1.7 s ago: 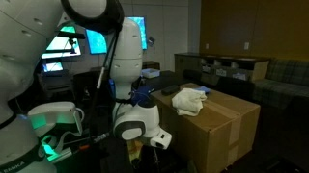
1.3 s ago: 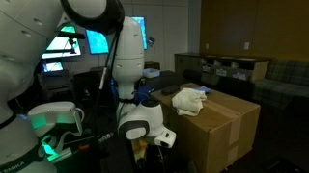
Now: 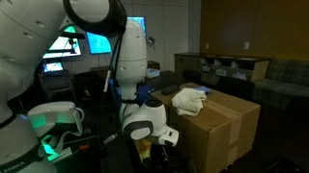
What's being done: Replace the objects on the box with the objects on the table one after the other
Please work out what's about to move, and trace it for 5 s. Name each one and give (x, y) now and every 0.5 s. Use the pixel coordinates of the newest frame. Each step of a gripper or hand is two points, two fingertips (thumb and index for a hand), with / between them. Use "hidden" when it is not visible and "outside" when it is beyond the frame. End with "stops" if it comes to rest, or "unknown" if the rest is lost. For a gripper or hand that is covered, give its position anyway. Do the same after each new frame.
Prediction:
gray sock: hidden (174, 168) (170, 164) (164, 156) (155, 139) (153, 112) (163, 86) (177, 77) (192, 83) (204, 88) (215, 92)
white towel: (188, 101) (188, 101) (188, 101) (188, 101) (188, 101) (188, 101) (188, 101) (188, 101) (189, 102) (194, 103) (200, 105)
operator's hand: outside outside outside outside outside (10, 32)/(15, 36) outside (52, 36)/(58, 38) (61, 44)/(66, 46) (58, 47)/(64, 48) (56, 49)/(62, 50)
gripper: (165, 170)/(158, 155) (164, 169)/(159, 159) (163, 169)/(158, 159) (154, 164)/(150, 155) (142, 145)/(139, 137) (139, 116)/(138, 111) (150, 89)/(149, 86) (170, 80)/(167, 78) (185, 88)/(181, 86) (197, 93)/(192, 91) (209, 97)/(204, 95)

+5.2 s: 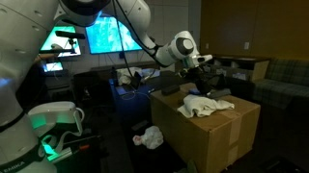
blue sock: (199, 91) (199, 91) (199, 91) (199, 91) (199, 91) (199, 91) (200, 89) (201, 89) (204, 88) (206, 87) (200, 87)
operator's hand: (56, 49)/(61, 51) (54, 42)/(60, 44) (53, 35)/(59, 38) (57, 38)/(62, 41) (57, 45)/(63, 48) (59, 53)/(64, 55) (60, 54)/(66, 57) (60, 55)/(65, 58) (58, 56)/(63, 58) (53, 54)/(59, 56) outside
gripper: (210, 99)/(206, 98) (207, 96)/(201, 95) (203, 84)/(199, 84) (197, 74)/(194, 75) (194, 76)/(190, 74) (195, 84)/(190, 81) (195, 93)/(189, 89) (197, 94)/(190, 91) (199, 95)/(196, 94) (199, 95)/(198, 95) (194, 95)/(193, 94)

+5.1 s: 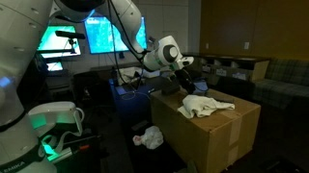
blue sock: (199, 87) (182, 86) (166, 94) (159, 114) (155, 131) (160, 144) (165, 157) (168, 164) stops
operator's hand: outside outside outside outside (28, 72)/(33, 76) (28, 71)/(33, 74) (28, 70)/(32, 73) (28, 70)/(32, 73) (28, 70)/(32, 73) (34, 73)/(39, 76) (37, 77)/(42, 80)
gripper: (192, 95)/(191, 94) (176, 92)/(175, 92) (151, 95)/(150, 94) (140, 114)/(140, 113) (143, 138)/(142, 136) (158, 156)/(157, 154) (164, 156)/(162, 151) (164, 150)/(159, 141) (153, 140)/(148, 130) (148, 135)/(142, 125) (152, 139)/(146, 130)

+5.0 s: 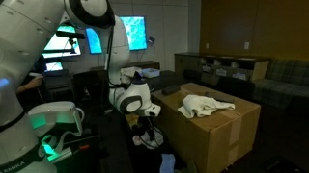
white plastic bag: (150, 138) (151, 140) (151, 141) (150, 139) (146, 131) (145, 110) (151, 84) (166, 72) (181, 78) (195, 87) (199, 89)
operator's hand: (37, 77)/(42, 80) (36, 80)/(40, 83) (35, 82)/(39, 85) outside (42, 67)/(45, 73) outside (35, 29)/(41, 32) (52, 35)/(58, 38) (60, 44)/(65, 47) (63, 49)/(68, 53) (59, 41)/(64, 43)
gripper: (152, 139)/(146, 130) (154, 144)/(148, 135) (155, 148)/(151, 140) (152, 143)/(150, 140) (147, 134)/(147, 133) (147, 112)/(147, 112) (154, 83)/(154, 83) (169, 69)/(169, 69) (185, 78)/(185, 77) (197, 89)/(197, 89) (202, 91)/(200, 89)

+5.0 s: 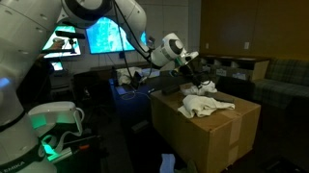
operator's hand: (59, 41)/(64, 43) (45, 42)/(50, 44) outside (29, 47)/(34, 50) (41, 51)/(46, 54) (46, 51)/(52, 54) (50, 51)/(56, 54) (54, 51)/(60, 54) (55, 52)/(61, 55) (52, 45)/(58, 48) (39, 40)/(45, 42)
gripper: (202, 91)/(200, 89) (198, 82)/(194, 79) (183, 85)/(177, 81) (172, 90)/(165, 85) (169, 94)/(161, 89) (169, 94)/(160, 90) (172, 92)/(162, 90) (177, 89)/(167, 88) (178, 94)/(167, 92) (174, 94)/(167, 93) (172, 89)/(166, 88)

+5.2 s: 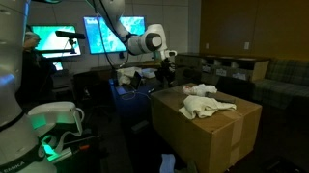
black rectangular case: (168, 84) (158, 93) (147, 103) (142, 113) (145, 126) (149, 139) (152, 144) stops
operator's hand: (33, 37)/(40, 40) (32, 46)/(38, 49) (30, 54)/(36, 57) (32, 63)/(38, 66) (35, 69)/(41, 72) (36, 69)/(41, 72) (35, 66)/(41, 69) (39, 66)/(45, 69) (43, 69)/(49, 72) (45, 72)/(51, 75) (45, 74)/(51, 77)
gripper: (171, 87)/(164, 86) (160, 91)/(154, 89) (146, 105)/(141, 103) (143, 115)/(138, 112) (144, 128)/(140, 124) (149, 134)/(144, 129) (150, 133)/(144, 126) (143, 128)/(138, 121) (135, 122)/(130, 116) (133, 122)/(128, 115) (134, 126)/(129, 119)

